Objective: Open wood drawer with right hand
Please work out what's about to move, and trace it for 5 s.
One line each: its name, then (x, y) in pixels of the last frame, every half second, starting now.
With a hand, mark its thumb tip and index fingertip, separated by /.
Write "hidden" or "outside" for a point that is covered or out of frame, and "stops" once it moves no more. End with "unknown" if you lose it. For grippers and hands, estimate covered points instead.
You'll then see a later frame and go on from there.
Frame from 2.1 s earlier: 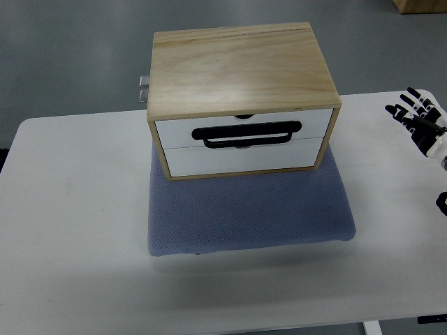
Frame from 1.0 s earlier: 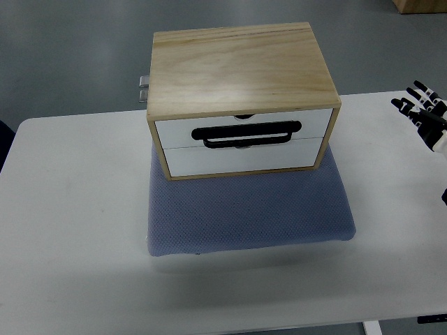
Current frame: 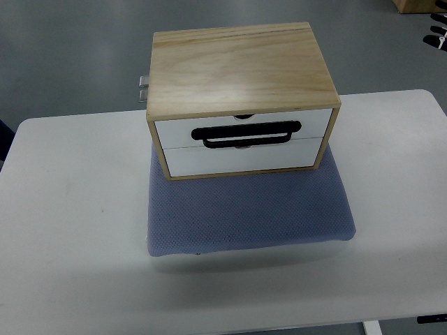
black and white robot hand: (425, 39)/(437, 3) (359, 61)/(344, 0) (315, 73)/(286, 6) (294, 120)/(251, 48) (286, 154)/(239, 94) (279, 179)/(232, 127) (272, 182)/(227, 132) (265, 178)/(223, 129) (265, 180)/(226, 131) (271, 187)/(231, 138) (281, 191)/(238, 142)

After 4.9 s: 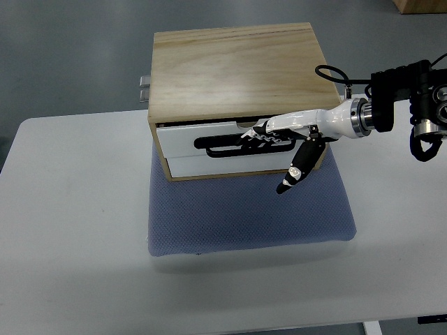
white-front wooden drawer with black handle: (247, 136) (247, 137) (248, 139) (246, 141) (245, 145) stops
black and white robot hand: (279, 191)/(236, 142) (289, 191)/(244, 142) (292, 194)/(248, 146) (291, 199)/(247, 151) (290, 209)/(244, 162) (294, 209)/(246, 162) (296, 214)/(246, 166) (298, 214)/(246, 165) (300, 161)/(247, 105) (316, 45)/(289, 0) (361, 30)/(367, 2)

